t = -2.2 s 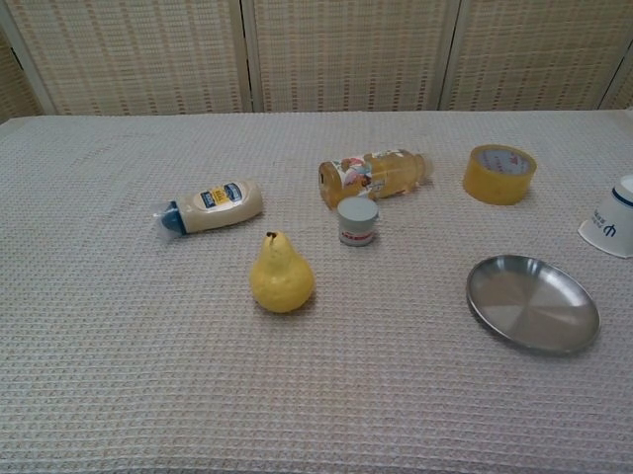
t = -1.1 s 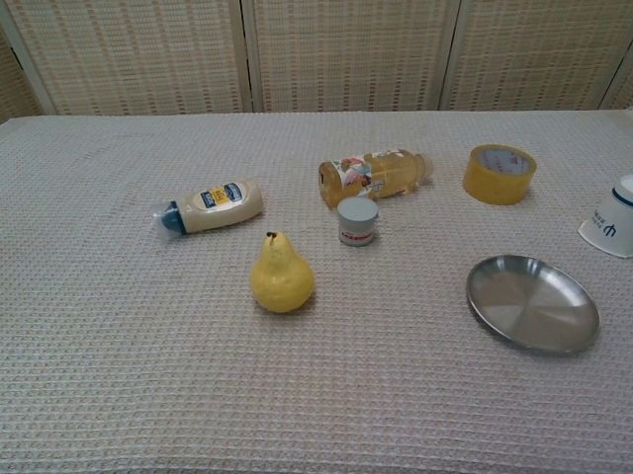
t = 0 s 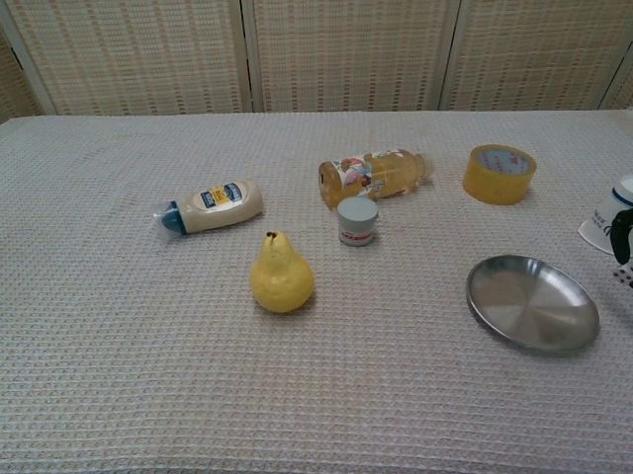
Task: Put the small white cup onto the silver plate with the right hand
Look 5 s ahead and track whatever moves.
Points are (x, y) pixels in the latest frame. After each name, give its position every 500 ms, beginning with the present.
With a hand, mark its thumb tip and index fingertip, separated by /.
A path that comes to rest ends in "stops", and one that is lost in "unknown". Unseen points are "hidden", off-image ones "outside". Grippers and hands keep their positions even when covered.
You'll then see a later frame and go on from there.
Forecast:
white paper cup: (617, 217) (617, 217) (617, 217) (617, 217) (617, 217) (619, 217) (627, 213) (592, 223) (572, 262) (556, 281) (539, 262)
small white die: (625, 275) (557, 306) (554, 303) (554, 303) (554, 303) (554, 303) (554, 303) (554, 303) (554, 303) hidden hidden
right robot hand: (631, 284)/(623, 262) (587, 310)/(561, 276) (590, 237)/(564, 206) (631, 191)/(596, 152) (631, 206)/(603, 167) (630, 219)/(603, 179) (627, 208)/(619, 188) (586, 218)/(579, 200) (565, 258)/(552, 239) (541, 284)/(528, 270) (519, 267)/(511, 253)

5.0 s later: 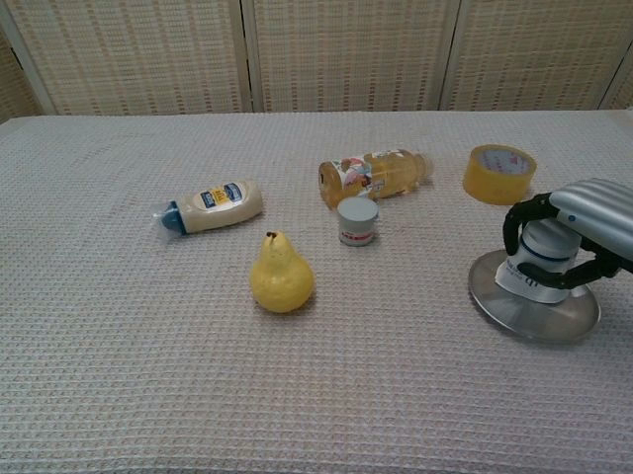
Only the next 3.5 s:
white paper cup: (539, 262) (526, 292) (547, 268) (541, 287) (551, 275) (555, 267) (602, 236) (624, 259)
silver plate: (534, 295) (527, 318) (538, 298) (536, 311) (543, 302) stops
right robot hand: (519, 267)/(511, 253) (506, 294)/(497, 280) (522, 271)/(518, 259) (514, 288)/(513, 279) (521, 275)/(521, 268) (525, 267)/(524, 259) (576, 230)/(576, 220) (607, 250)/(589, 221)

